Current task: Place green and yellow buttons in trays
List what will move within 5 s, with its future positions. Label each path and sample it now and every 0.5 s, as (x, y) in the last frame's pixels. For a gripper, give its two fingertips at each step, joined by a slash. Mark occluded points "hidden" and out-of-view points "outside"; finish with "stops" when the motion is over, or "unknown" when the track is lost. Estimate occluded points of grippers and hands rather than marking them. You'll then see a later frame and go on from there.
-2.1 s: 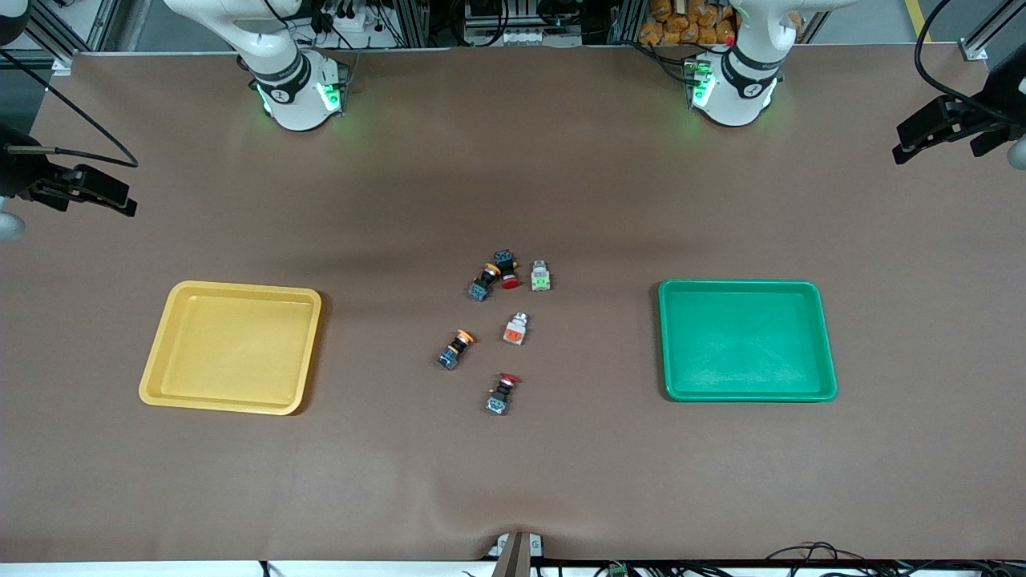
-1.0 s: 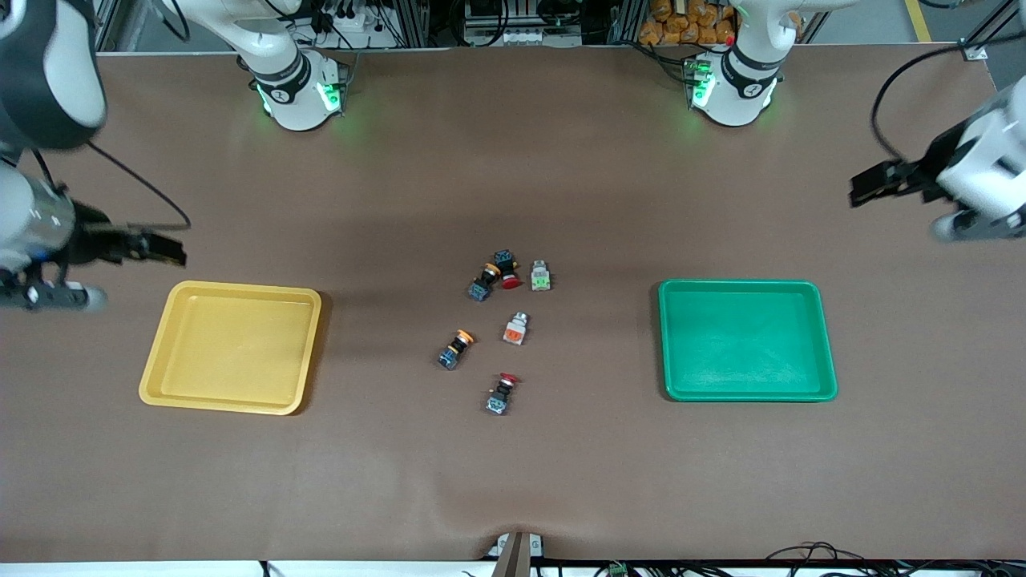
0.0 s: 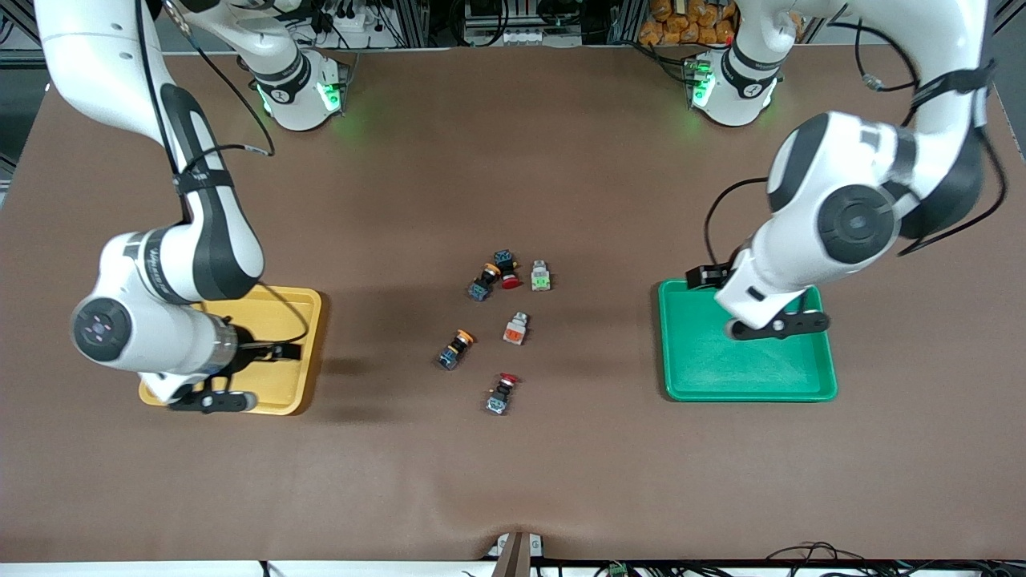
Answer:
robot's left gripper: (698, 286)/(752, 280) (651, 300)/(703, 296) (615, 311)/(664, 302) (568, 316)/(614, 305) (527, 289)/(570, 279) (520, 295)/(560, 286) (526, 291)/(563, 284) (528, 286)/(558, 281) (534, 284)/(552, 281) (567, 290)/(585, 287) (684, 333)/(703, 328)
robot's right gripper: (253, 353)/(299, 354) (349, 295)/(389, 308) (394, 283)/(432, 296) (388, 282)/(427, 296) (387, 281)/(426, 295) (388, 280)/(426, 295) (404, 281)/(439, 302) (410, 279)/(444, 301) (406, 281)/(440, 304) (418, 287)/(448, 314) (453, 271)/(485, 295)

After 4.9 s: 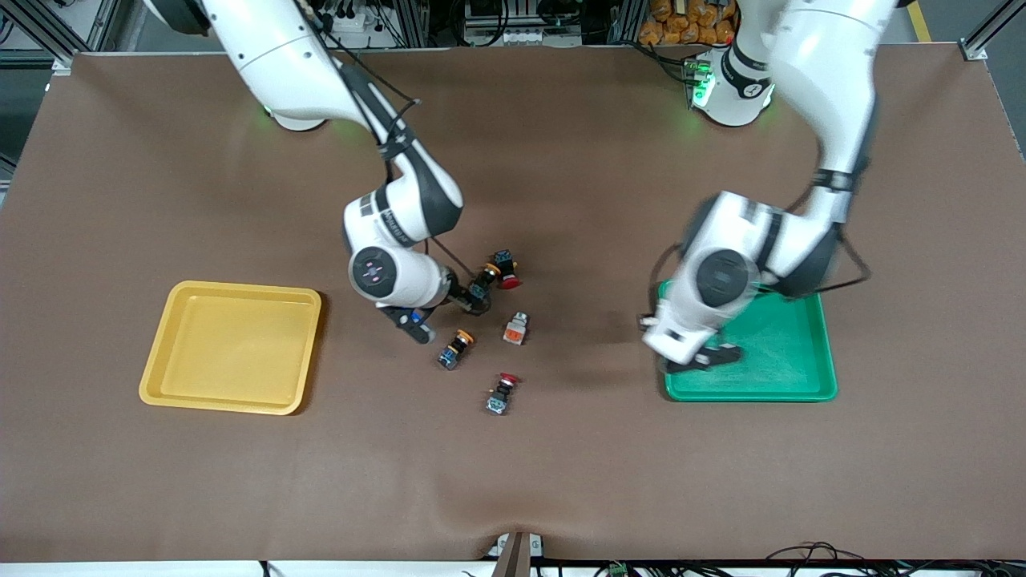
yellow-capped black button: (484, 282) (484, 282) (484, 282) (484, 281) (463, 280) (363, 303) (306, 329) (295, 353) (290, 362) stops
robot's left gripper: (662, 328)/(681, 324) (759, 345)/(778, 339) (781, 354)/(799, 348) (780, 364)/(822, 350) (753, 364)/(797, 353) (677, 351)/(722, 342) (611, 345)/(657, 343) (565, 349)/(610, 350) (518, 339)/(562, 345) (500, 337)/(543, 347) (492, 331)/(533, 342)
robot's right gripper: (446, 276)/(478, 301) (454, 270)/(487, 293) (457, 274)/(490, 295) (468, 273)/(493, 288) (459, 275)/(475, 283) (354, 297)/(374, 303) (258, 337)/(279, 338) (233, 346)/(270, 345) (250, 362)/(297, 360) (365, 362)/(404, 377) (416, 340)/(447, 365)

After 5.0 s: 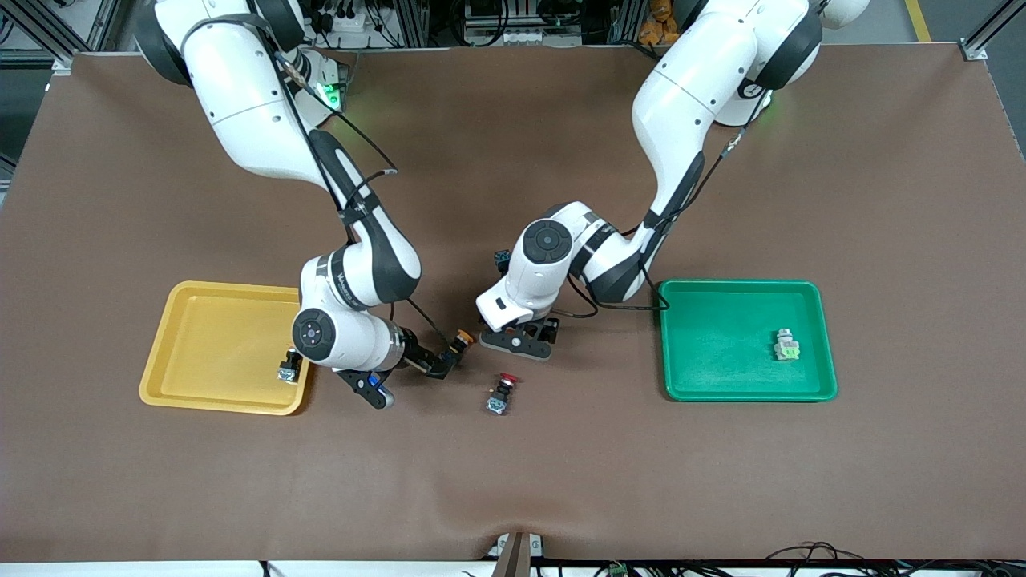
white button with orange block: hidden hidden hidden hidden (704, 365) (712, 364) (724, 363) stops
yellow-capped black button: (457, 348) (456, 348) (449, 350) (391, 362) (297, 382) (254, 370) (225, 350) (207, 335) stops
robot's left gripper: (492, 331)/(534, 342) (495, 330)/(528, 339) (503, 333)/(520, 338) (540, 347)/(559, 350) (685, 380)/(707, 376) (772, 379)/(793, 373) (739, 375)/(757, 369) (723, 378)/(755, 367) (760, 391)/(806, 377) (824, 350)/(876, 332) (874, 306)/(934, 291)
robot's right gripper: (415, 340)/(446, 365) (437, 328)/(466, 354) (454, 335)/(465, 344) (413, 352)/(424, 361) (305, 374)/(320, 379) (192, 361)/(206, 365) (177, 334)/(202, 341) (168, 336)/(210, 342) (175, 330)/(219, 332) (132, 300)/(182, 300) (78, 232)/(135, 232)

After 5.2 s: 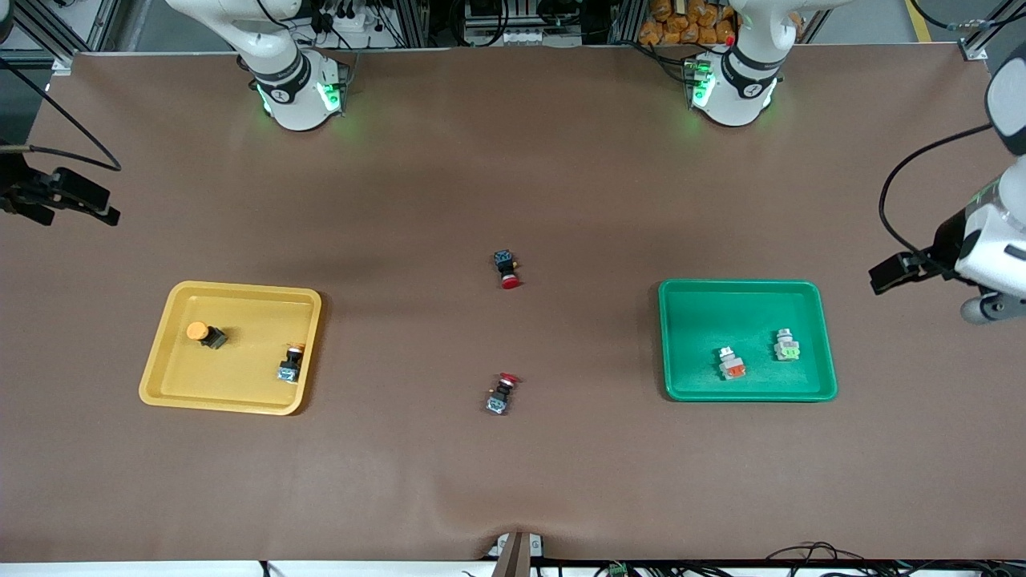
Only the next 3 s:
robot's left gripper: (879, 291)/(941, 276) (912, 268)/(983, 258) (894, 233)/(964, 226) (868, 191)/(934, 188) (869, 173)/(938, 170) stops
robot's right gripper: (57, 221)/(117, 220) (76, 200)/(137, 201) (48, 193)/(109, 197) (53, 188)/(114, 190) (64, 188)/(126, 188) (56, 187)/(119, 188) (53, 188)/(115, 189)

